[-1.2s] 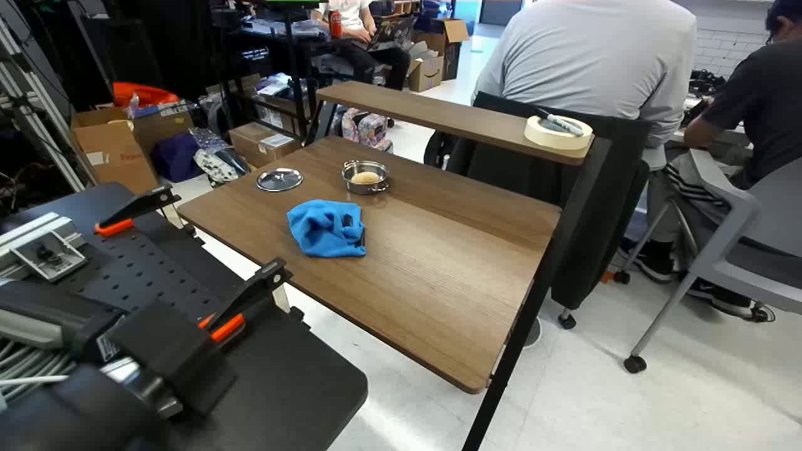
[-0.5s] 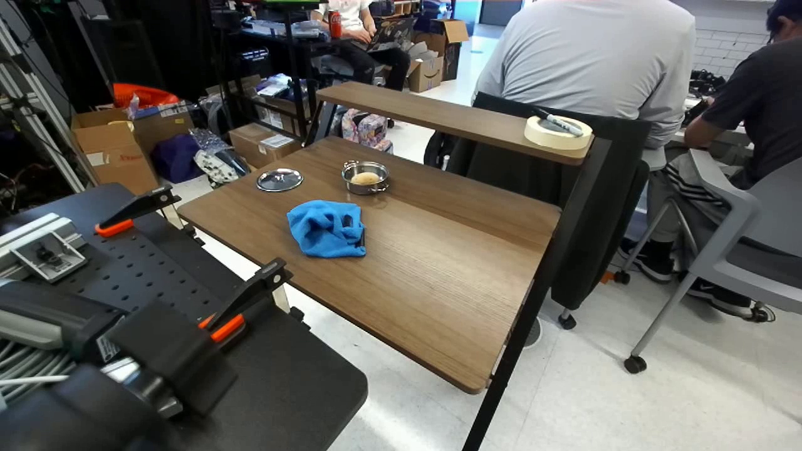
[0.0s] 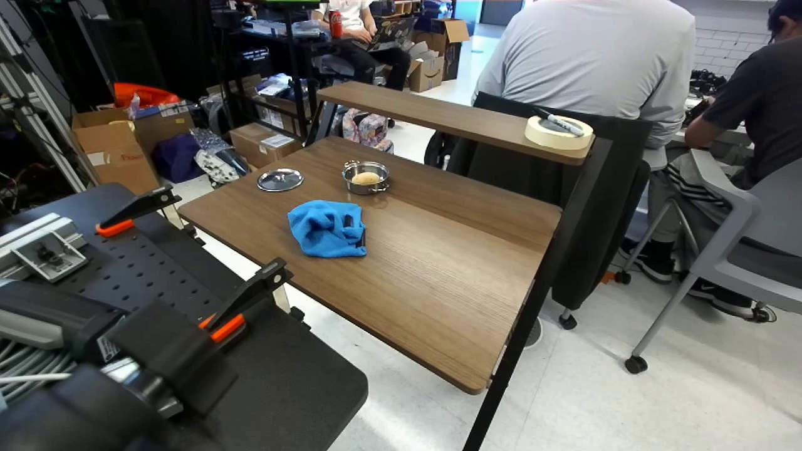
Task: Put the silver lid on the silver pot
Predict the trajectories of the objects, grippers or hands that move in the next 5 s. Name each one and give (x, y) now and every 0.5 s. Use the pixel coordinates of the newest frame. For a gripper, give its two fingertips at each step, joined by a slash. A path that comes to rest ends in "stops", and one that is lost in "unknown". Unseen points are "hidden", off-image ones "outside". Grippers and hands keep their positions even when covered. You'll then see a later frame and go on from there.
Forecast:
gripper: outside (229, 48)/(181, 69) (247, 75)/(199, 90) (250, 81)/(207, 92) (254, 138)/(208, 133) (280, 157)/(240, 151) (276, 165)/(246, 155) (286, 172)/(260, 160) (289, 177)/(267, 166) (291, 182)/(273, 173) (287, 176)/(281, 173)

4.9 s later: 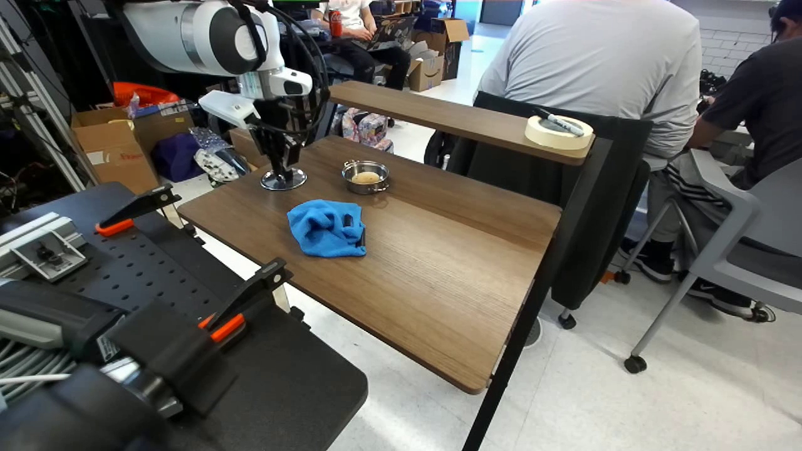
silver lid: (283, 179) (285, 177) (291, 165) (310, 160) (329, 154) (344, 152) (355, 157) (361, 161) (365, 168) stops
gripper: (289, 178)/(279, 173) (289, 176)/(284, 174) (296, 164)/(290, 162) (321, 146)/(316, 143) (338, 152)/(333, 149) (349, 152)/(345, 148) (359, 159)/(354, 156) (368, 160)/(363, 156) (371, 170)/(367, 167) stops

